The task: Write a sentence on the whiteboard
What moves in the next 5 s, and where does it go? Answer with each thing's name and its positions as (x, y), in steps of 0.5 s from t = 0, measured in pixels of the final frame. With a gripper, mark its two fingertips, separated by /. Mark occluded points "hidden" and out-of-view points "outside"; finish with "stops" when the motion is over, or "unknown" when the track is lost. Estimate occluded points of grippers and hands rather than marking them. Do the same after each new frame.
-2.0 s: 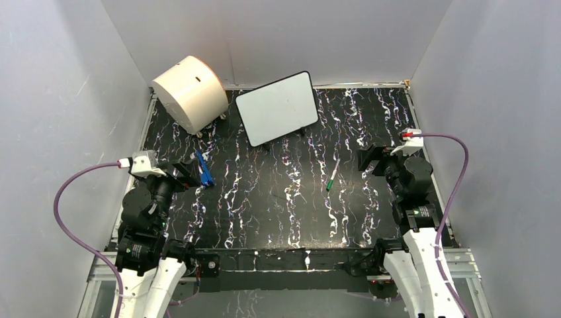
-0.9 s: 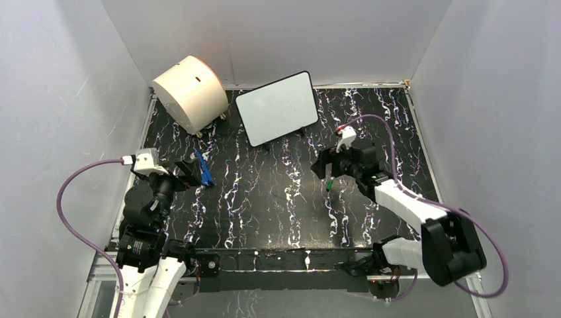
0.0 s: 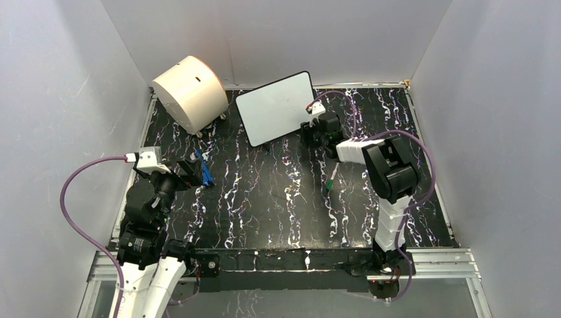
black-framed whiteboard: (277, 109) (277, 109) (279, 113) (276, 136) (270, 154) (272, 163) stops
robot's left gripper: (172, 160)/(200, 156) (173, 159)/(201, 157) (173, 159)/(201, 157) (173, 160)/(201, 157) (173, 160)/(201, 158) (173, 160)/(201, 158) (173, 160)/(201, 158) (173, 161)/(200, 158) (177, 160)/(203, 159) (178, 161)/(205, 160) (189, 160)/(214, 162)
robot's right gripper: (300, 139)/(310, 136) (301, 134)/(305, 132) (303, 139)/(305, 138) (302, 162)/(304, 161) (298, 181)/(300, 180) (303, 189)/(305, 187) (305, 188)/(314, 182) (332, 166)/(352, 164) (333, 161)/(349, 162) (331, 168)/(342, 169) (338, 171)/(338, 171)

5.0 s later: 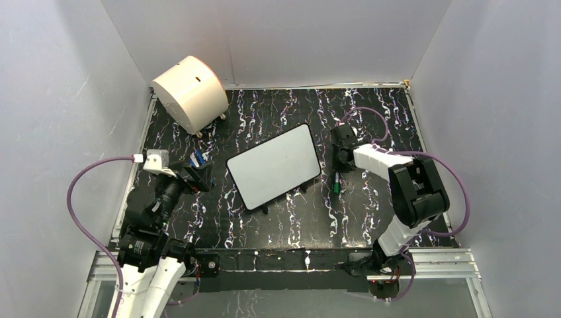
white marker pen: (337, 177) (336, 169) (328, 155) (321, 151) (319, 151) (318, 150) (314, 153) (298, 163) (290, 174) (293, 177) (295, 179)
green marker cap: (337, 188) (335, 182) (327, 170) (319, 167) (317, 167) (315, 165) (308, 167) (294, 170) hidden hidden hidden
robot's left gripper: (187, 160)/(213, 162) (217, 160)/(235, 162) (240, 161)/(253, 163) (279, 166)/(294, 171) (301, 164)/(314, 168) (315, 168)/(320, 170) (310, 172)/(312, 173) (284, 181)/(285, 182) (276, 185)/(277, 187) (281, 189)/(281, 191) (280, 190)/(280, 192)
robot's right gripper: (337, 170)/(337, 170) (336, 160)/(336, 160) (328, 146)/(328, 146) (321, 144)/(321, 144) (319, 145)/(319, 145) (319, 143)/(319, 143) (317, 148)/(319, 148) (311, 160)/(321, 156) (304, 165)/(313, 161) (292, 176)/(299, 173) (289, 178)/(295, 175)

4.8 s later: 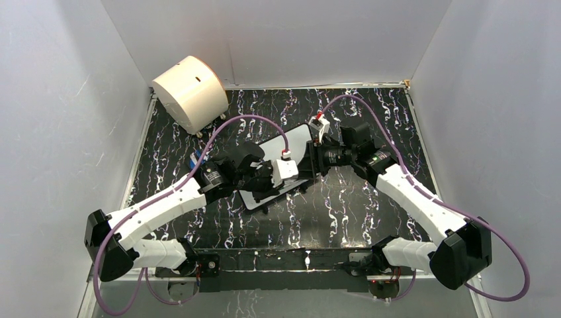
white marker pen: (295, 179) (295, 180) (295, 181) (295, 181) (298, 180) (300, 178) (307, 171) (312, 165) (315, 164) stops
green marker cap: hidden hidden hidden hidden (283, 184) (275, 183) (257, 164) (235, 140) hidden hidden hidden
robot's left gripper: (279, 191)/(280, 193) (280, 190)/(280, 192) (280, 191)/(280, 193) (280, 191)/(280, 193) (279, 188)/(280, 190) (274, 184)/(275, 186) (261, 171)/(262, 173) (235, 144)/(237, 145) (216, 143)/(218, 143) (219, 158)/(220, 158) (221, 163)/(223, 163)
robot's right gripper: (289, 175)/(295, 172) (291, 180)/(295, 178) (292, 182)/(294, 181) (292, 183)/(293, 183) (294, 182)/(295, 181) (301, 176)/(301, 175) (305, 172)/(306, 171) (312, 164)/(313, 163) stops

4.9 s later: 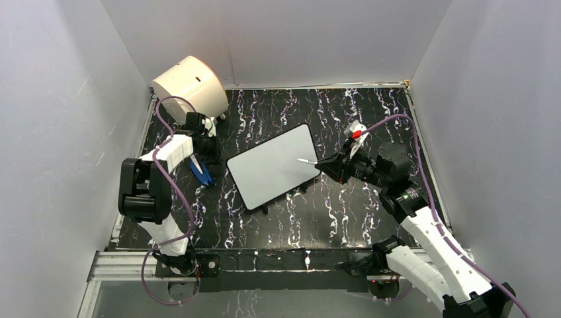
white marker pen: (317, 164) (318, 164) (319, 164) (319, 164) (318, 164) (317, 164) (314, 164) (311, 164) (311, 164) (306, 171) (298, 175)
robot's left gripper: (221, 163)/(223, 162) (224, 167)/(225, 167) (222, 164)/(227, 164) (210, 148)/(217, 146) (210, 136)/(218, 135) (232, 144)/(237, 146) (246, 155)/(248, 156) (250, 155)/(250, 155) (257, 154)/(257, 154) (261, 152)/(261, 153) (251, 146)/(253, 148)
robot's right gripper: (315, 163)/(317, 162) (316, 162)/(318, 161) (317, 163)/(318, 162) (317, 164)/(318, 162) (316, 162)/(317, 161) (315, 164)/(316, 162) (312, 164)/(313, 163) (310, 164)/(310, 163) (309, 165)/(310, 163) (306, 168)/(307, 166) (295, 175)/(295, 174)

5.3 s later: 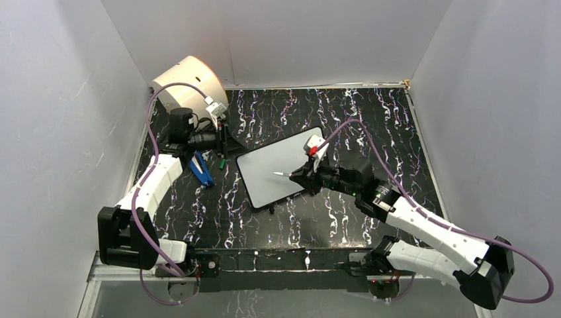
white marker pen: (294, 176) (285, 181) (279, 179) (277, 176) (277, 175) (276, 175) (273, 175) hidden hidden hidden hidden
robot's left gripper: (246, 148)/(249, 150) (243, 154)/(246, 156) (243, 158)/(245, 159) stops
robot's right gripper: (289, 176)/(290, 174) (281, 181)/(282, 179) (276, 179)/(277, 177) (273, 176)/(274, 174) (273, 174)/(274, 172) (271, 176)/(272, 174) (265, 172)/(267, 170) (263, 171)/(264, 170) (258, 173)/(260, 172) (255, 173)/(257, 172) (253, 173)/(254, 171)

